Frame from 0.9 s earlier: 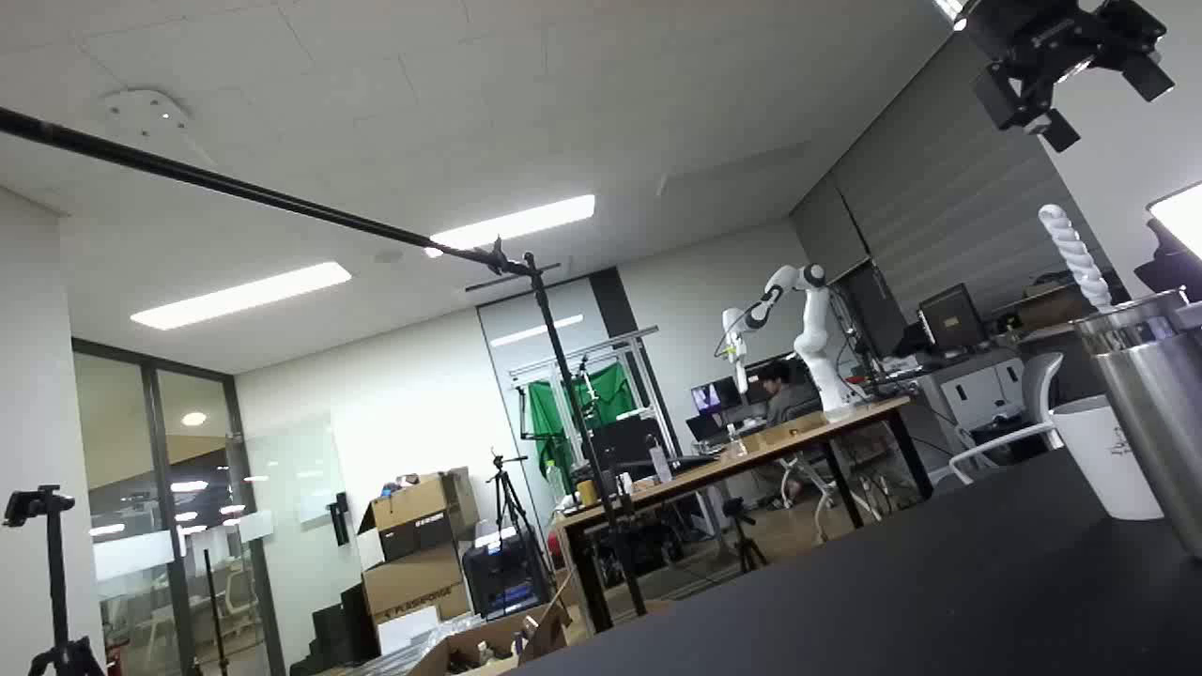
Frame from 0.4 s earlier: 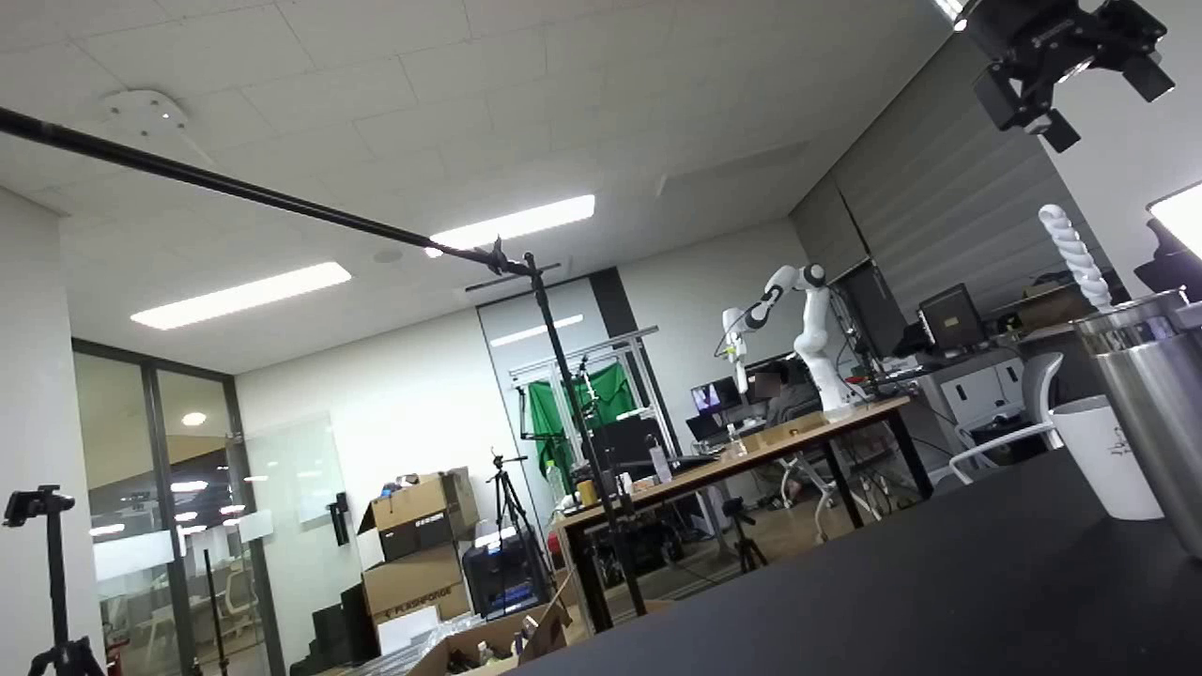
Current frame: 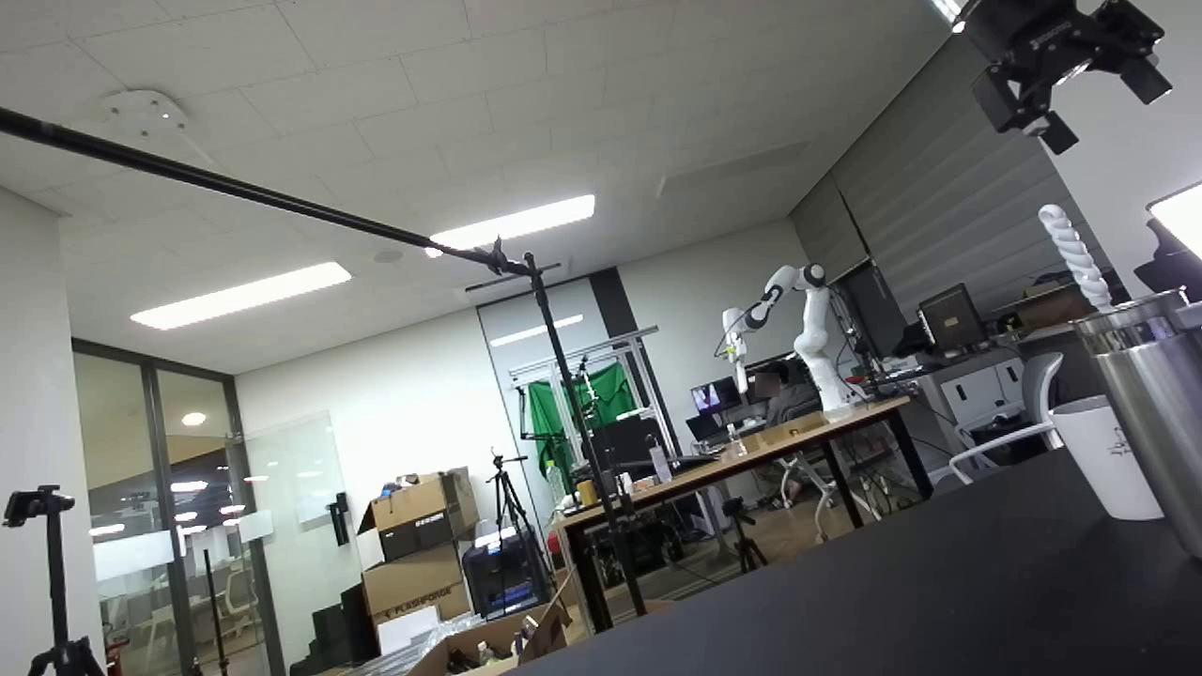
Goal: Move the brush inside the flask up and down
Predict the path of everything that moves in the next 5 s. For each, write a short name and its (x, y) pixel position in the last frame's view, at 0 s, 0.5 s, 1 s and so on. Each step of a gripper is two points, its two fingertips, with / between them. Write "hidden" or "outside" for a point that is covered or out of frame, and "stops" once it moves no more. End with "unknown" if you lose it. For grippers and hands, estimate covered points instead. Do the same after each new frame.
bottle brush with white twisted handle: (1131, 364) (1131, 364) (1131, 364) (1131, 364) (1131, 364) (1134, 364) (1144, 342) (1131, 302) (1140, 324) (1142, 335) (1124, 305)
gripper: (1152, 100)/(1071, 147) (1058, 140)/(993, 180) (1054, 183)/(999, 224) (1093, 211)/(1036, 255) (1117, 228)/(1069, 261) (1105, 249)/(1090, 258) (1096, 231)/(1083, 238) (1071, 178)/(1058, 184) (1072, 192)/(1059, 198) (1102, 246)/(1090, 252) (1059, 165)/(1048, 171)

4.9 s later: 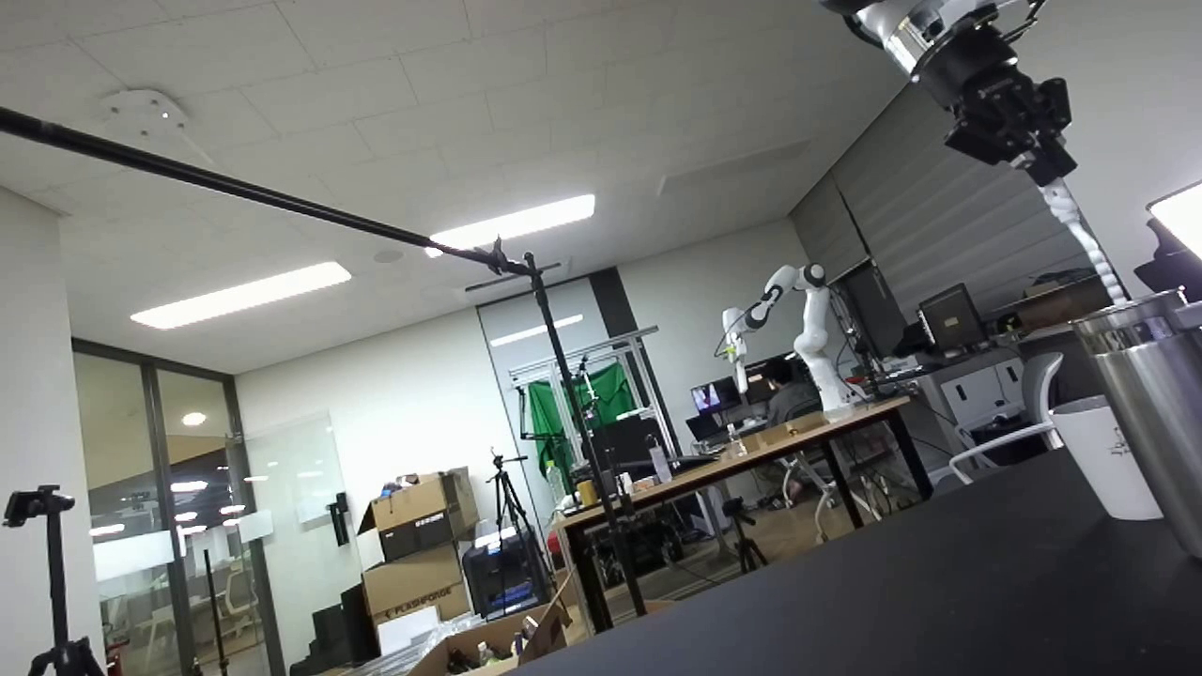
bottle brush with white twisted handle: (1121, 302) (1139, 321) (1149, 329) (1120, 289) (1151, 349) (1122, 296) (1140, 323) (1131, 314) (1112, 299) (1138, 363) (1115, 304)
gripper: (1064, 175)/(1053, 181) (1084, 196)/(1072, 202) (1073, 212)/(1062, 217) (1051, 162)/(1040, 167) (1095, 241)/(1085, 246) (1038, 151)/(1028, 155) (1087, 229)/(1077, 234) (1055, 182)/(1046, 186) (1037, 178)/(1027, 182) (1089, 257)/(1078, 261) (1036, 173)/(1026, 177)

